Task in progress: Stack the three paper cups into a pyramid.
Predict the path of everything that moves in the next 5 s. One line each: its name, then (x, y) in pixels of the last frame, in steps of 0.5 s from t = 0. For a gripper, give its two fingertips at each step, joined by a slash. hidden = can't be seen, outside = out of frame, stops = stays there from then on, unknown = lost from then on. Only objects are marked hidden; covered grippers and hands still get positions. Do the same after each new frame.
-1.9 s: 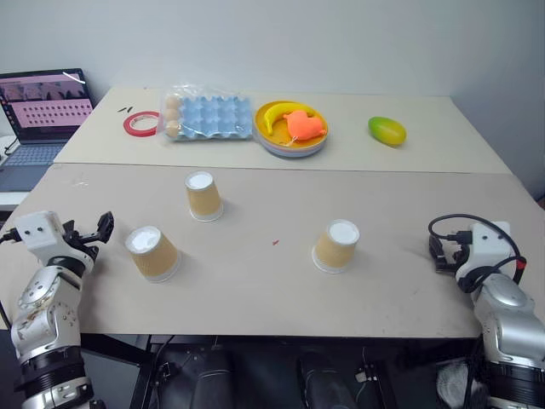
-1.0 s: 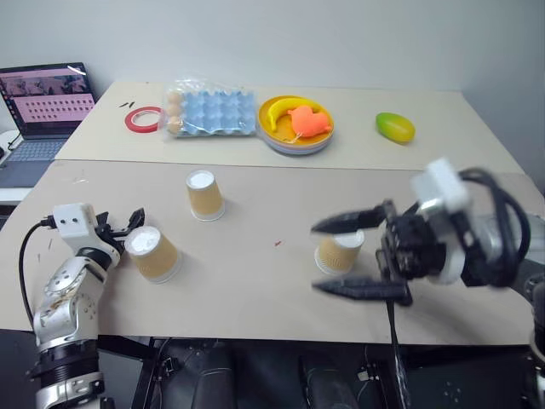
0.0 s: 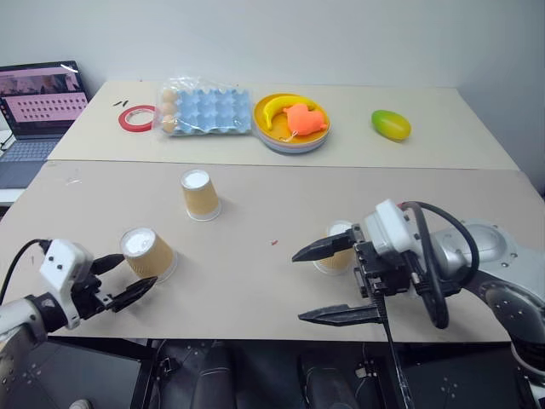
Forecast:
brown paper cup: (152, 254) (153, 253) (153, 253) (227, 234) (280, 221) (285, 239) stops
brown paper cup: (203, 195) (203, 195) (203, 195) (203, 195) (203, 195) (203, 195) (198, 197) (193, 199) (193, 197) (213, 191) (234, 188)
left gripper: (125, 256)/(158, 277) (146, 239)/(172, 258) (163, 225)/(182, 243) (241, 210)/(255, 233) (298, 198)/(306, 229) (301, 218)/(310, 252) (247, 207)/(266, 227) (194, 197)/(223, 202) (175, 187)/(208, 188) (199, 174)/(232, 180) (227, 163)/(262, 174)
right gripper: (291, 260)/(298, 317) (292, 256)/(296, 312) (292, 251)/(293, 305) (293, 233)/(290, 284) (294, 222)/(289, 271) (297, 218)/(289, 268) (300, 215)/(290, 262) (304, 212)/(292, 256) (307, 206)/(294, 249) (308, 204)/(293, 246) (306, 203)/(291, 245)

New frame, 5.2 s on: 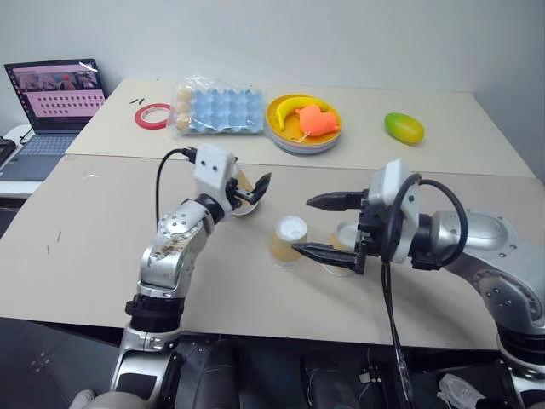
brown paper cup: (239, 189) (245, 196) (245, 198) (245, 198) (247, 197) (252, 197) (254, 198) (228, 210) (250, 242) (251, 247) (249, 248)
left gripper: (236, 159)/(272, 173) (235, 118)/(274, 136) (217, 126)/(257, 144) (211, 188)/(245, 204) (227, 190)/(258, 206) (244, 183)/(273, 197) (247, 173)/(272, 187) (221, 182)/(247, 200) (254, 213)/(272, 238) (254, 204)/(270, 232) (251, 189)/(265, 222)
right gripper: (306, 203)/(290, 245) (306, 201)/(290, 242) (304, 204)/(289, 244) (303, 207)/(288, 247) (307, 204)/(290, 245) (311, 201)/(293, 243) (312, 203)/(293, 244) (313, 204)/(295, 245) (314, 204)/(296, 245) (329, 213)/(310, 251) (345, 223)/(325, 259)

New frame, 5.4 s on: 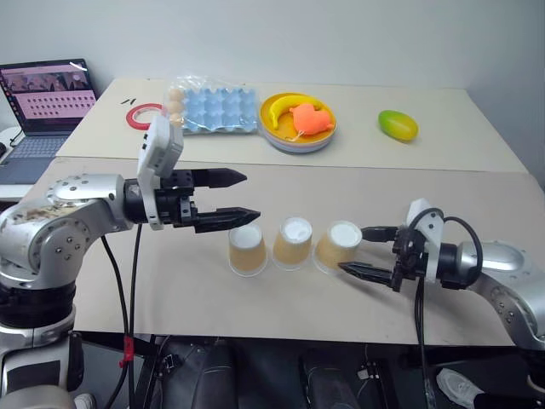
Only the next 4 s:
brown paper cup: (337, 247) (336, 247) (342, 231) (360, 181) (321, 193) (282, 205) (257, 213) stops
left gripper: (248, 177)/(261, 213) (250, 175)/(264, 212) (245, 174)/(260, 211) (230, 175)/(248, 210) (224, 186)/(241, 223) (217, 198)/(235, 235) (207, 201)/(226, 237) (177, 184)/(204, 209) (147, 166)/(181, 182)
right gripper: (358, 232)/(338, 265) (345, 218)/(329, 249) (351, 205)/(336, 231) (371, 149)/(355, 180) (325, 159)/(316, 193) (279, 169)/(278, 205) (262, 175)/(261, 210) (322, 171)/(307, 195) (382, 167)/(352, 180)

